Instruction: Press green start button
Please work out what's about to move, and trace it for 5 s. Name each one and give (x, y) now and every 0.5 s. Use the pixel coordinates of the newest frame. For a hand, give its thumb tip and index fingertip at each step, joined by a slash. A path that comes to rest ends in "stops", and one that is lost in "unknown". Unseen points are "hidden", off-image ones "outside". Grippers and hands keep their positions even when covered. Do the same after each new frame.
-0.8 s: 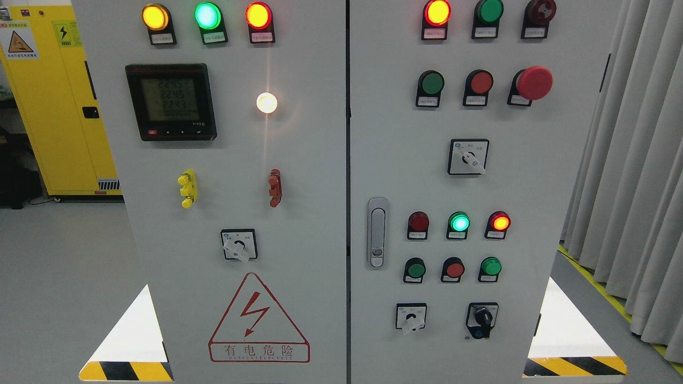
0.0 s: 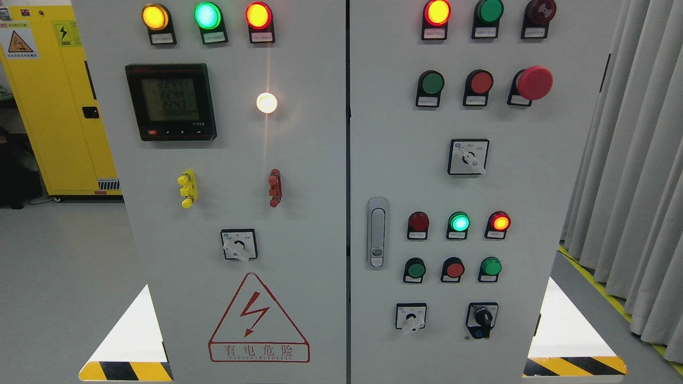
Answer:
robot hand: outside outside outside outside outside outside (435, 377)/(429, 315) (427, 360)/(420, 289) (425, 345)/(419, 278) (424, 336)/(419, 272) (422, 331)/(417, 269)

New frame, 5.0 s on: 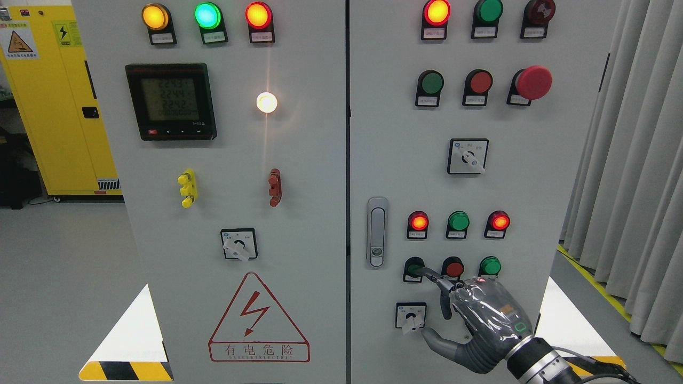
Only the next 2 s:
robot hand: (422, 331)/(417, 269) (422, 335)/(419, 273) (428, 360)/(429, 293) (435, 381)/(437, 309) (440, 383)/(441, 308)

